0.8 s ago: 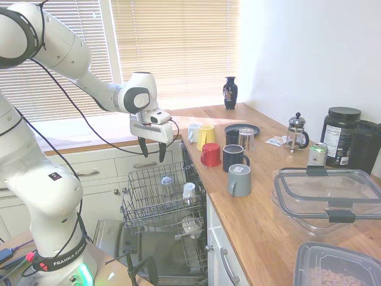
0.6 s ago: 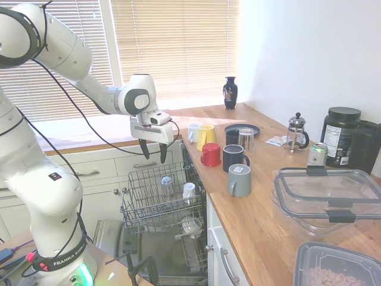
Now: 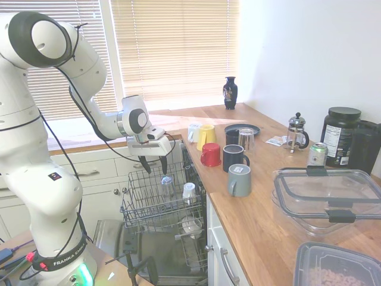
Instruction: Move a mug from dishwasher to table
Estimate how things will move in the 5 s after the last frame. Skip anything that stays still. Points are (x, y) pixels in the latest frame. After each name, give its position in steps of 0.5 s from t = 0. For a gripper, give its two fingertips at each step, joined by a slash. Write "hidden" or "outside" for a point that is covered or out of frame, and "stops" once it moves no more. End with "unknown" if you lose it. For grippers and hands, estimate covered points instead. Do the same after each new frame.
small white patterned mug: (189, 193) (189, 193) (189, 193) (189, 193) (190, 193) (190, 192) (191, 191) (191, 187) (186, 181) (178, 177) (167, 171)
gripper: (166, 172)/(151, 173) (178, 185)/(163, 188) (188, 188)/(174, 192) (191, 196)/(177, 199) (192, 198)/(178, 202) (195, 198)/(182, 201) (193, 197)/(184, 199) (190, 192)/(188, 193) (183, 185)/(182, 186) (175, 183)/(174, 183) (163, 176)/(163, 176)

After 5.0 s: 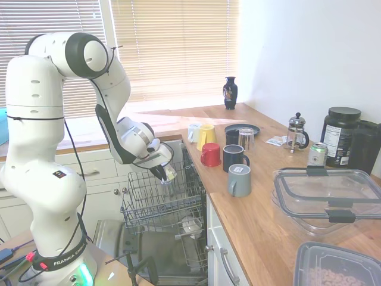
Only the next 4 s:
small white patterned mug: (168, 173) (163, 154) (162, 137) (174, 135) (181, 141) (186, 149) (192, 149) (197, 147) (198, 148)
gripper: (164, 177)/(163, 177) (156, 158)/(155, 158) (157, 141)/(157, 142) (169, 139)/(168, 139) (176, 147)/(175, 147) (180, 155)/(180, 155) (186, 151)/(185, 151) (194, 153)/(193, 153) (195, 153)/(194, 153)

